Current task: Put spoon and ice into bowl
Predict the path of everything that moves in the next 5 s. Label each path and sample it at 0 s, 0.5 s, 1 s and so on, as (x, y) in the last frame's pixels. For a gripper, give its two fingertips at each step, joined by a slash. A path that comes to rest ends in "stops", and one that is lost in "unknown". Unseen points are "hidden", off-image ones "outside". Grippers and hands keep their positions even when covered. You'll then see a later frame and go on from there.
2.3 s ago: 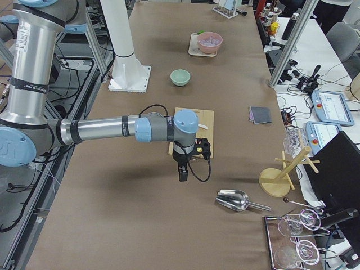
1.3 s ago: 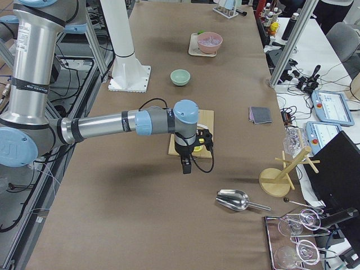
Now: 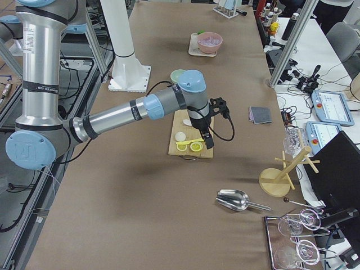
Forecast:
robot's left gripper: outside outside/(215, 3) (217, 16)/(213, 20) (213, 33)/(209, 38) (212, 38)/(209, 43) (212, 40)/(209, 44) (212, 43)/(209, 47) (212, 44)/(209, 48) (211, 45)/(210, 47) (211, 44)/(210, 46) (212, 41)/(211, 43)
robot's right gripper: (202, 132)/(209, 147) (208, 118)/(212, 133) (208, 107)/(209, 120) (207, 104)/(207, 116) stops

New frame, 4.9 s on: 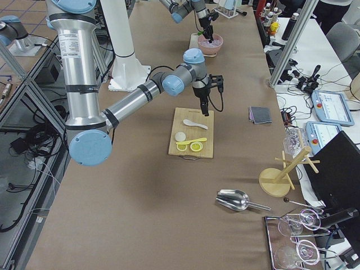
clear ice cube: (210, 42) (209, 43) (209, 43) hidden hidden hidden hidden hidden hidden hidden (179, 80)
robot's left gripper: (212, 42)/(211, 43) (213, 39)/(212, 40) (204, 51)/(203, 52) (186, 67)/(185, 68) (180, 73)/(179, 74) (181, 72)/(178, 74) (185, 61)/(182, 64) (203, 39)/(200, 45) (217, 7)/(213, 13) outside outside
robot's right gripper: (206, 103)/(207, 115) (206, 102)/(207, 115) (206, 103)/(207, 116) (206, 104)/(207, 117) (207, 104)/(207, 116) (207, 104)/(207, 116) (206, 105)/(207, 117) (206, 105)/(206, 117) (207, 109)/(206, 121) (204, 118)/(201, 128) (199, 121)/(196, 131)

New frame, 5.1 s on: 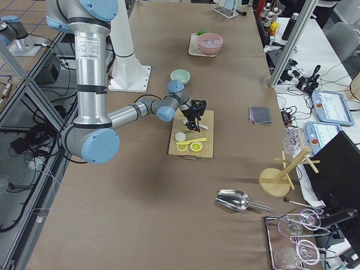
white spoon: (195, 124) (195, 124) (195, 124) (195, 116) (196, 99) (192, 93) (188, 86) (184, 80) (184, 80) (183, 80) hidden
robot's left gripper: outside outside outside outside outside outside outside outside outside/(208, 0) outside outside
robot's right gripper: (199, 120)/(196, 130) (199, 122)/(196, 130) (198, 124)/(197, 128) (199, 117)/(199, 119) (198, 100)/(196, 102) (187, 81)/(186, 83) (187, 74)/(185, 76) (187, 75)/(185, 77) (189, 70)/(183, 77) (201, 68)/(195, 76) (210, 77)/(209, 85)

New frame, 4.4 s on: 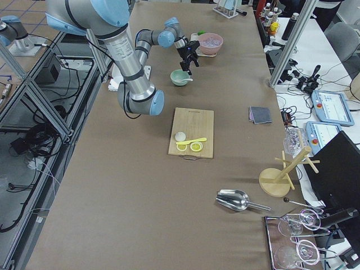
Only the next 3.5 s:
robot's right gripper: (197, 67)/(191, 75) (209, 73)/(205, 81) (215, 95)/(217, 105) (212, 125)/(217, 139) (187, 156)/(191, 175) (175, 165)/(176, 184) (174, 172)/(174, 192) (172, 174)/(173, 194)

